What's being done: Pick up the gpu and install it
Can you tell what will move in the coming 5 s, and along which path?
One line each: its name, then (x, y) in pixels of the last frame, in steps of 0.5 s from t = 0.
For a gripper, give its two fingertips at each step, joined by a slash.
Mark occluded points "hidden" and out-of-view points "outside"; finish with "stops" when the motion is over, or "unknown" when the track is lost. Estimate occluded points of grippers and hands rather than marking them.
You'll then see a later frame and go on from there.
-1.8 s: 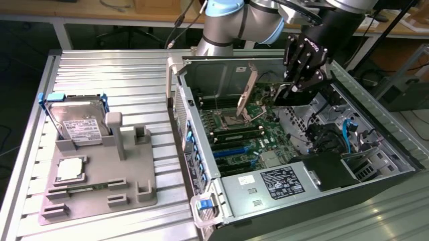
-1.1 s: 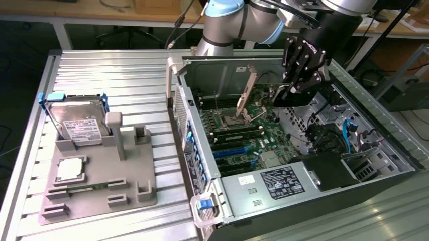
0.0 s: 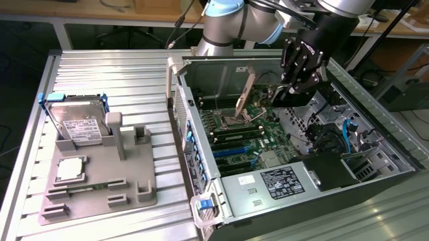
graphics card with metal bracket: (274, 97) (274, 98) (273, 98) (273, 99) (272, 100) (272, 101) (271, 101) stops
gripper: (282, 91)/(285, 97) (281, 92)/(285, 98) (281, 93)/(284, 98) (280, 93)/(284, 99) (280, 94)/(283, 100) (280, 95)/(283, 101) (279, 96)/(282, 102) (278, 97)/(282, 103) stops

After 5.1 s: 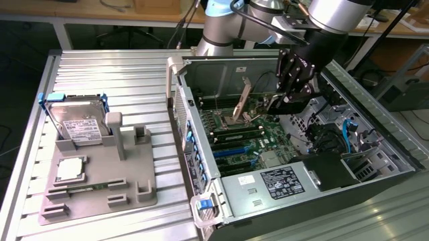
graphics card with metal bracket: (269, 104) (269, 105) (269, 106) (269, 106) (269, 106) (269, 106) (269, 107) (270, 108) (270, 109) (267, 112) (264, 114)

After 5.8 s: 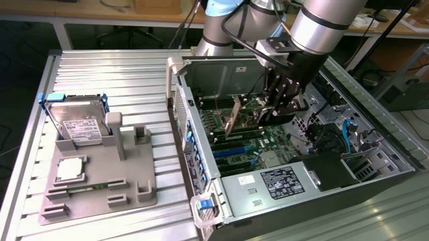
graphics card with metal bracket: (260, 118) (256, 121) (252, 124) (249, 125) (247, 127) (244, 128) (242, 129) (240, 131) (236, 135) (231, 141) (231, 141)
gripper: (267, 112)/(270, 118) (262, 115)/(265, 120) (259, 117)/(262, 123) (256, 119)/(259, 125) (253, 120)/(256, 126) (251, 121)/(254, 127) (248, 123)/(251, 128) (245, 125)/(248, 131) (243, 129)/(246, 135) (236, 134)/(239, 140) (236, 135)/(238, 141)

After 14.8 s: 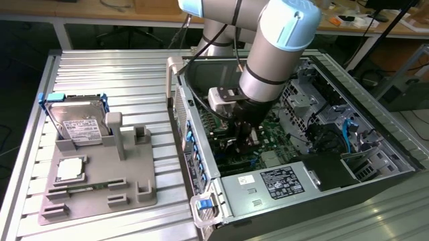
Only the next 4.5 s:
gripper: (229, 137)/(235, 152) (231, 129)/(239, 148) (232, 125)/(240, 144) (233, 127)/(240, 143) (235, 133)/(237, 138) (236, 135)/(236, 135) stops

